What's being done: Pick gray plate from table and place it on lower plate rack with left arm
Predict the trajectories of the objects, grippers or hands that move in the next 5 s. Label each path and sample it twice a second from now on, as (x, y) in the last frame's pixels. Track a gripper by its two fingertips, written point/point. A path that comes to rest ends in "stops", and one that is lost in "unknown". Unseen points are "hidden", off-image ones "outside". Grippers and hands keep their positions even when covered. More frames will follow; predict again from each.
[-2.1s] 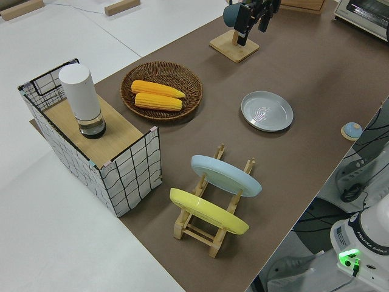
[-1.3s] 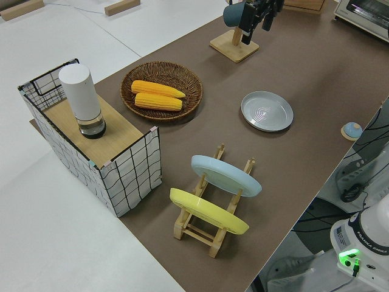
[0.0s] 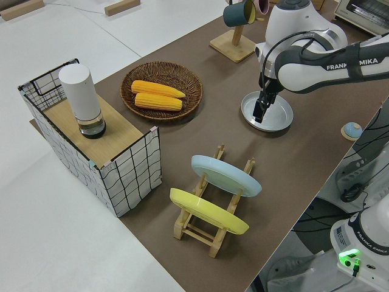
gray plate: (267, 111) (268, 112) (270, 112) (271, 111) (272, 102) (274, 93) (273, 87) (266, 86) (261, 91) (257, 109) (254, 128)
robot gripper: (258, 122)/(267, 108) (261, 126)/(267, 116) (264, 131)/(268, 124) (267, 135)/(268, 131) (267, 122)/(268, 118) (267, 108)/(268, 105) (264, 98)/(266, 95) (258, 90)/(260, 88) (254, 89)/(256, 87) (254, 104)/(255, 101) (253, 119)/(254, 116)

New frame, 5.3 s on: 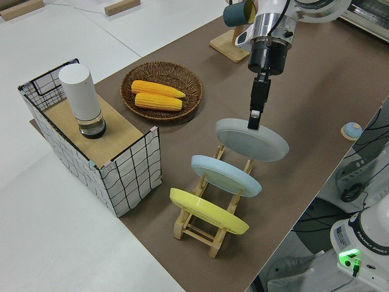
gray plate: (252, 140) (248, 142) (243, 143) (241, 145) (240, 146) stops
robot gripper: (253, 129)/(254, 125) (251, 133)/(252, 129) (248, 134)/(249, 131) (247, 136)/(249, 129) (247, 137)/(252, 124) (248, 128)/(254, 113) (250, 117)/(256, 102) (250, 105)/(259, 90) (248, 90)/(263, 75) (248, 71)/(266, 56) (248, 49)/(267, 34)

